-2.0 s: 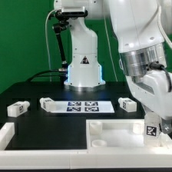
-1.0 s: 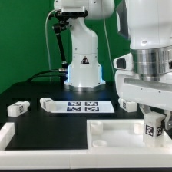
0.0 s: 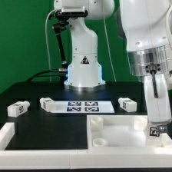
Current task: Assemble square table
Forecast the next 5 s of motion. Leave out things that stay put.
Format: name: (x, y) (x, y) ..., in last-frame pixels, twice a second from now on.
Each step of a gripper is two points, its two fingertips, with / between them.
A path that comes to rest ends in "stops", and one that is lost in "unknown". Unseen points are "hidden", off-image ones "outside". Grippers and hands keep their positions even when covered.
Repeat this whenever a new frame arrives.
gripper: (162, 124)/(164, 130) (162, 123)/(163, 132) (160, 94)/(164, 103) (159, 99)/(163, 109) (154, 92)/(163, 100) (149, 93)/(168, 97) (139, 96)/(163, 98) (137, 99)/(163, 97) (137, 100)/(161, 97) (136, 103)/(156, 98) (131, 105)/(150, 101)

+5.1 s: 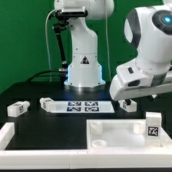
white table leg: (128, 105) (128, 105) (128, 105) (128, 105) (128, 103) (127, 92) (126, 81) (113, 68) (111, 70) (107, 80) (96, 84)
gripper: (130, 104)/(150, 101) (124, 106)/(142, 102) (122, 107)/(140, 104) (124, 107)/(136, 105) (126, 106)/(134, 105) (124, 97)/(132, 95) (122, 80)/(131, 79) (109, 67)/(119, 64) (107, 68)/(117, 66) (102, 75)/(115, 73) (87, 76)/(101, 76)

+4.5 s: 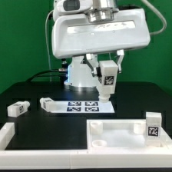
white table leg: (107, 80) (96, 84) (84, 95) (91, 106) (97, 118) (99, 123) (98, 126) (97, 129) (96, 130) (93, 130) (93, 130)
gripper: (102, 75)/(115, 73) (87, 76)/(101, 76) (77, 89)/(91, 87) (84, 100)/(98, 98) (85, 109)/(98, 107) (94, 117)/(108, 114) (89, 121)/(102, 119) (88, 125)/(102, 124) (90, 124)/(104, 123) (81, 125)/(112, 123) (80, 125)/(112, 123)

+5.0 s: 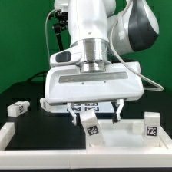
white table leg: (93, 130) (89, 130) (90, 129) stops
gripper: (80, 125)/(112, 123) (77, 114)/(109, 109) (79, 117)/(111, 109) (79, 113)/(109, 103) (72, 114)/(103, 105) (74, 114)/(101, 106) (87, 110)/(88, 109) (87, 110)/(87, 110) (75, 114)/(100, 106) (66, 118)/(97, 109) (76, 124)/(102, 116)

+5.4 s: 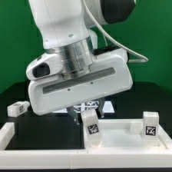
white table leg: (150, 130) (150, 130) (153, 131) stops
white table leg: (92, 128) (92, 128) (94, 129) (94, 129) (94, 128) (98, 128) (101, 128) stops
white square tabletop: (125, 135) (125, 135) (127, 136) stops
gripper: (83, 122)/(96, 118) (83, 122)/(96, 118) (83, 122)/(96, 118) (90, 120)/(102, 120) (92, 119)/(101, 121) (108, 120)/(109, 125) (109, 119)/(110, 126) (95, 116)/(113, 122) (88, 121)/(119, 121) (92, 123)/(112, 123) (96, 122)/(104, 125)

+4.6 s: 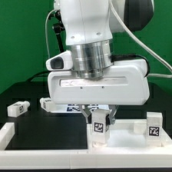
gripper: (94, 123)/(108, 124) (97, 122)/(102, 126) (98, 122)/(103, 127) (93, 122)/(118, 126) (90, 124)/(117, 124) (95, 124)/(108, 125) (99, 123)/(102, 127) (96, 123)/(109, 127) (88, 124)/(118, 125) (90, 127)/(112, 125) (92, 126)/(105, 127)

